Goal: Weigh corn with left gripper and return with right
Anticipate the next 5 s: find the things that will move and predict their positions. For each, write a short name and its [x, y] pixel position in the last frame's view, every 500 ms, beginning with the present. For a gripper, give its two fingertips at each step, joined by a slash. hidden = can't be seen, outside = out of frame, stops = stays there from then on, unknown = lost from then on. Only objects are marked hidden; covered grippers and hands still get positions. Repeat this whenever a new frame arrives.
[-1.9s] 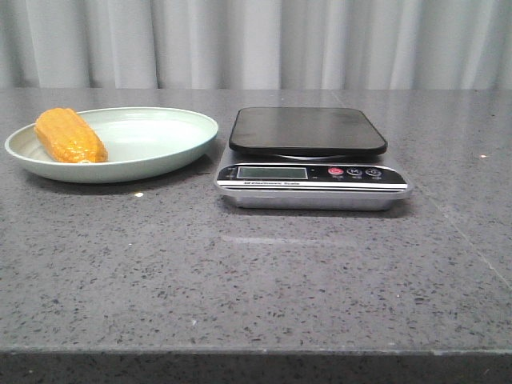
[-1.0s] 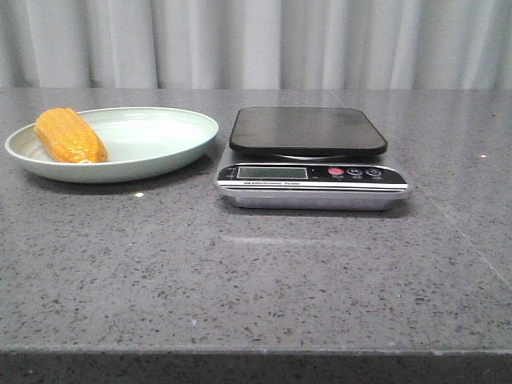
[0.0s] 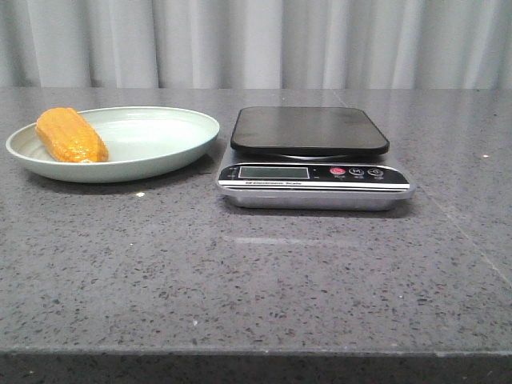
orange corn cob: [70, 138] [70, 138] [70, 138] [77, 137] [84, 136] [120, 131] [118, 130] [219, 90] [270, 88] [290, 104] [292, 103]
left gripper: outside outside outside outside [46, 146]/[126, 125] [82, 158]/[153, 142] [95, 150]/[148, 140] [201, 106]/[253, 102] [250, 108]/[303, 100] [259, 123]/[319, 118] [252, 65]/[318, 60]

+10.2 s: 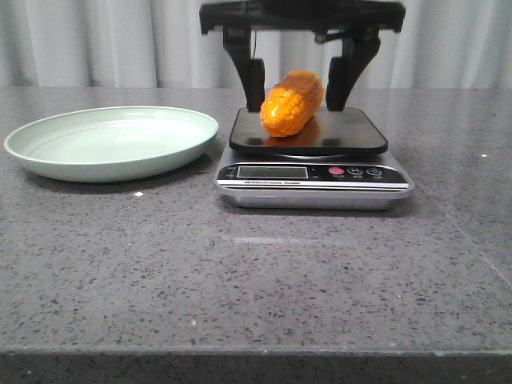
orange corn cob: [292, 103] [210, 41] [120, 104] [125, 127] [118, 132] stops
right gripper: [255, 110]/[334, 109] [178, 58]/[238, 62] [87, 120]/[151, 122] [87, 84]/[172, 87] outside outside outside outside outside outside outside

